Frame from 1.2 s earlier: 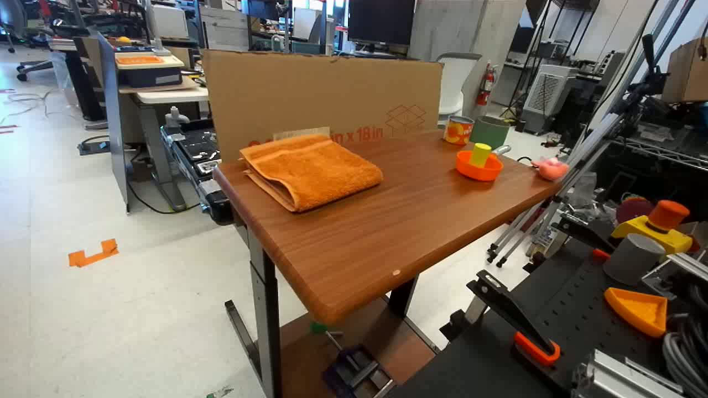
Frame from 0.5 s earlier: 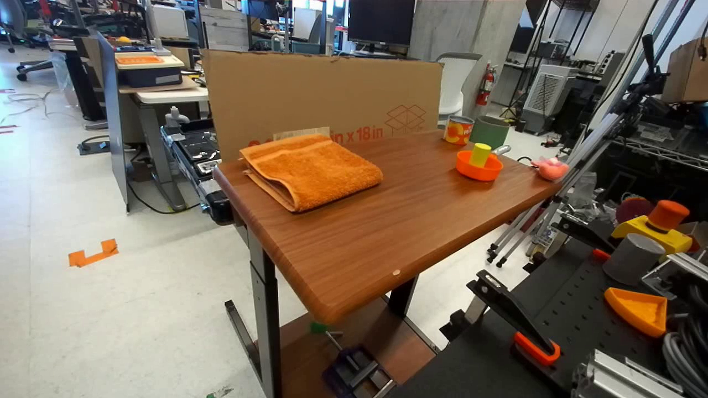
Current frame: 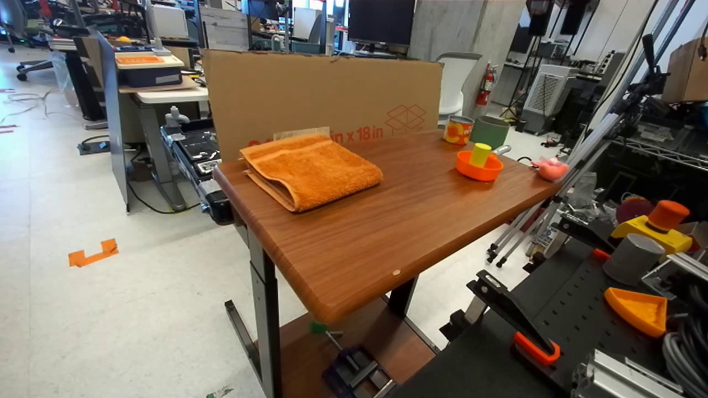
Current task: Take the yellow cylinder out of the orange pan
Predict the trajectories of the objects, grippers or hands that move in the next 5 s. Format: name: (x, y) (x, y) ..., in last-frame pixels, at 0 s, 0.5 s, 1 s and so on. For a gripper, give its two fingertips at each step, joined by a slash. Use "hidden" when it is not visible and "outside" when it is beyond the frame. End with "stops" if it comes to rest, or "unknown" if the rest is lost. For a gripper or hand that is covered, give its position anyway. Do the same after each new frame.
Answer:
yellow cylinder: (479, 157) (479, 157) (479, 157) (479, 157) (479, 157) (480, 157) (484, 153) (498, 140) (510, 141) (483, 164) (461, 180)
gripper: (567, 35)/(537, 38) (527, 103)/(496, 114) (512, 129)/(481, 143) (506, 128)/(476, 143) (502, 133)/(473, 149) (500, 143)/(476, 157) (491, 153)/(478, 161) (512, 125)/(500, 131) (532, 131)/(521, 138) (498, 155)/(484, 162) (471, 173)/(456, 182)

